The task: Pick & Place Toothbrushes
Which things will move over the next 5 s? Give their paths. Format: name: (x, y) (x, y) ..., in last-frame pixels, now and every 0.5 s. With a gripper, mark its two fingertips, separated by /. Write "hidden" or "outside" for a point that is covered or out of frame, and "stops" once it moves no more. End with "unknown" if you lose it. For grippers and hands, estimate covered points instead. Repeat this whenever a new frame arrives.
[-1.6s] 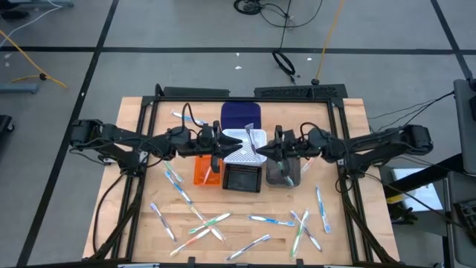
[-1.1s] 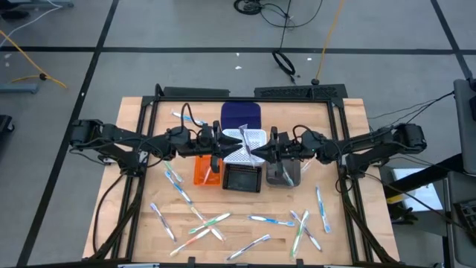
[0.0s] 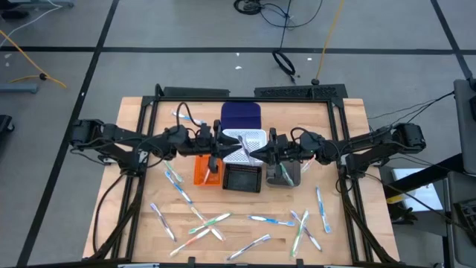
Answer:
purple toothbrush: (246, 150) (247, 149) (247, 149) (247, 148) (247, 147) (247, 147) (246, 147) (241, 142) (235, 137) (233, 136) (239, 139)
robot's left gripper: (242, 142)/(242, 146) (243, 140)/(243, 144) (241, 131)/(243, 144) (250, 136)/(252, 147) (253, 135)/(254, 146) (253, 139)/(253, 142) (253, 142)/(253, 142) (247, 128)/(248, 129) (242, 128)/(242, 128) (243, 132)/(243, 133) (241, 131)/(243, 136)

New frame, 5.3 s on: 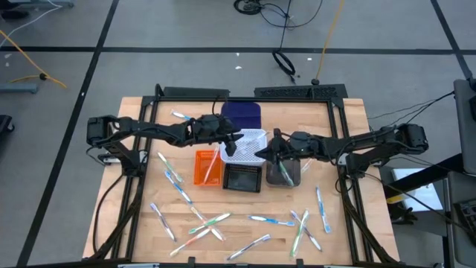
orange toothbrush: (310, 161) (310, 161) (310, 161) (310, 161) (310, 161) (310, 161) hidden hidden hidden hidden (265, 138)
robot's left gripper: (240, 130)/(243, 135) (239, 134)/(242, 139) (240, 137)/(242, 142) (240, 138)/(243, 143) (241, 140)/(243, 145) (241, 140)/(243, 146) (242, 140)/(244, 146) (242, 140)/(244, 146) (242, 140)/(245, 145) (245, 137)/(247, 142) (252, 137)/(253, 144)
robot's right gripper: (255, 155)/(255, 155) (271, 152)/(271, 152) (293, 152)/(293, 152) (310, 159)/(310, 159) (313, 163)/(313, 163) (312, 168)/(313, 162) (309, 170)/(311, 163) (308, 169)/(308, 168) (316, 165)/(316, 165) (306, 153)/(306, 153) (270, 142)/(270, 142)

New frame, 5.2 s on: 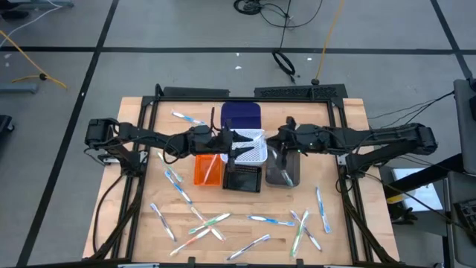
orange toothbrush: (265, 138) (252, 142) (249, 144) (248, 144) (248, 144) (248, 142) (237, 141) (222, 148) (213, 156) stops
robot's left gripper: (253, 140)/(254, 148) (253, 140)/(254, 148) (253, 140)/(254, 148) (253, 138)/(254, 145) (253, 139)/(254, 144) (253, 141)/(253, 141) (243, 140)/(243, 140) (216, 151)/(216, 151) (208, 161)/(208, 162) (204, 164)/(205, 164) (203, 162)/(206, 165)
robot's right gripper: (263, 141)/(263, 141) (252, 145)/(252, 145) (250, 144)/(250, 144) (249, 143)/(249, 143) (249, 144)/(249, 144) (250, 144)/(250, 144) (250, 150)/(251, 143) (252, 153)/(253, 145) stops

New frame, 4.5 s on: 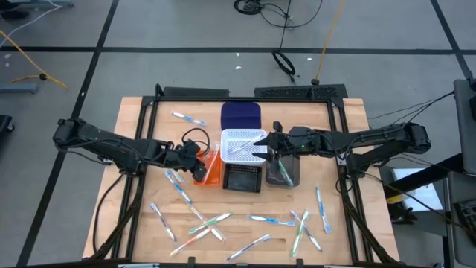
robot's left gripper: (204, 164)/(205, 164) (203, 162)/(206, 165) (201, 163)/(206, 168) (179, 168)/(181, 174) (176, 167)/(177, 174) (174, 170)/(174, 177) (174, 173)/(173, 180) (173, 176)/(173, 176) (174, 171)/(174, 171) (192, 163)/(192, 163) (224, 155)/(224, 155)

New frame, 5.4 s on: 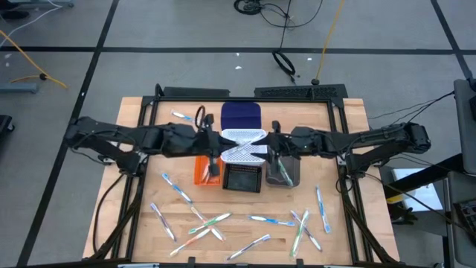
green toothbrush: (239, 146) (248, 146) (256, 146) (261, 147) (266, 148) (274, 156) (279, 161) stops
robot's left gripper: (239, 144)/(239, 144) (255, 145)/(255, 145) (256, 145)/(256, 145) (255, 140)/(255, 142) (247, 136)/(249, 145) (238, 144)/(239, 151) (236, 147)/(236, 155) (236, 147)/(236, 155) (236, 147)/(236, 155) (232, 148)/(233, 155) (230, 149)/(231, 156)
robot's right gripper: (251, 154)/(251, 145) (250, 154)/(250, 145) (250, 151)/(251, 150) (252, 148)/(252, 147) (261, 148)/(262, 147) (273, 155)/(274, 154) (278, 164)/(278, 163) (279, 167)/(281, 164) (279, 166)/(281, 162) (296, 190)/(297, 187) (316, 199)/(319, 197)

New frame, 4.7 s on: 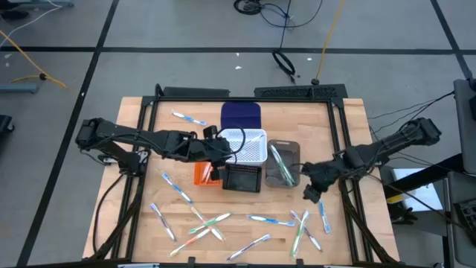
robot's left gripper: (230, 149)/(232, 155) (227, 151)/(229, 157) (228, 158)/(230, 164) (230, 161)/(232, 168) (231, 162)/(233, 169) (231, 167)/(232, 174) stops
robot's right gripper: (304, 199)/(306, 197) (319, 197)/(322, 195) (316, 204)/(320, 203) (317, 207)/(320, 206) (316, 209)/(317, 208) (330, 211)/(330, 211) (330, 205)/(331, 205) (327, 208)/(332, 205) (320, 212)/(328, 208) stops

